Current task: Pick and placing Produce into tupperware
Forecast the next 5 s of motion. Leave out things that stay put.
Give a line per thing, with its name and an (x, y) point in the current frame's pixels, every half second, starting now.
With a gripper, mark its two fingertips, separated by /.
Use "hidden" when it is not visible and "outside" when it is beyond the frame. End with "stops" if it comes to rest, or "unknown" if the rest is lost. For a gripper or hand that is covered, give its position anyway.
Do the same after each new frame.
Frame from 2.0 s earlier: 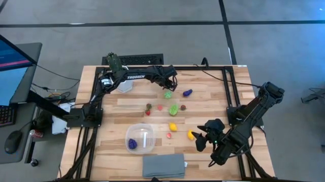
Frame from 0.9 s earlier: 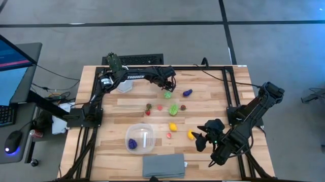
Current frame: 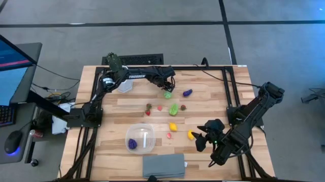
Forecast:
robot's left gripper: (161, 84)/(166, 87) (160, 85)/(166, 87) (160, 85)/(164, 87) (160, 85)/(163, 87) (160, 85)/(165, 87) (161, 84)/(166, 87) (161, 85)/(163, 86) (160, 85)/(162, 86) (164, 86)/(166, 87) (168, 86)/(169, 87) (168, 91)/(168, 93)

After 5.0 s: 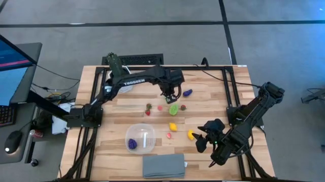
robot's left gripper: (168, 91)/(168, 93) (160, 100)/(161, 102) (158, 111)/(159, 113) (153, 121)/(153, 123) (139, 123)/(140, 125) (136, 134)/(137, 136) (137, 134)/(138, 136) (138, 131)/(140, 136) (143, 115)/(145, 120) (141, 107)/(145, 109) (142, 110)/(148, 112)
robot's right gripper: (192, 134)/(198, 127) (192, 134)/(198, 128) (194, 137)/(200, 130) (196, 140)/(201, 132) (196, 140)/(201, 132) (194, 138)/(199, 130) (190, 136)/(195, 128) stops

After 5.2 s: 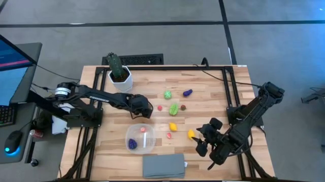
robot's left gripper: (141, 111)/(148, 114) (144, 111)/(151, 113) (144, 110)/(151, 112) (144, 109)/(151, 111) (144, 109)/(152, 111) (144, 109)/(152, 111) (146, 110)/(152, 112) (144, 111)/(151, 113) (148, 110)/(154, 114) (146, 111)/(152, 115) (145, 112)/(151, 116)

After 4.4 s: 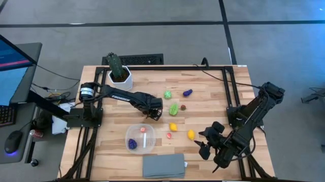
robot's left gripper: (146, 111)/(152, 115) (145, 112)/(151, 116) (146, 113)/(150, 115) (146, 114)/(150, 116) (147, 111)/(150, 114) (147, 109)/(150, 112) (142, 120)/(144, 123) (135, 130)/(138, 133) (134, 131)/(137, 134) (135, 134)/(138, 138) (134, 133)/(137, 138)

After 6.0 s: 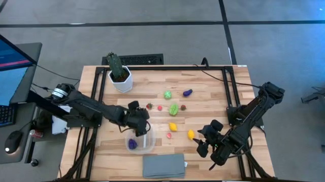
robot's left gripper: (145, 113)/(147, 120) (147, 105)/(149, 111) (145, 100)/(147, 106) (145, 102)/(145, 108) (148, 103)/(149, 108) (149, 105)/(150, 110) (148, 104)/(149, 110) (148, 105)/(149, 109) (150, 107)/(151, 110) (154, 102)/(155, 106) (151, 103)/(152, 107)

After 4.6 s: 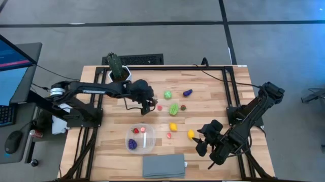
dark brownish strawberry: (154, 102) (150, 110) (146, 119) (141, 128) (136, 132) hidden hidden hidden hidden hidden (138, 138)
robot's left gripper: (154, 101)/(154, 105) (150, 106)/(151, 110) (146, 120)/(146, 124) (139, 128)/(140, 133) (136, 134)/(137, 139) (134, 137)/(135, 142) (134, 134)/(136, 138) (135, 132)/(136, 137) (134, 131)/(137, 137) (137, 130)/(139, 137) (143, 111)/(146, 118)

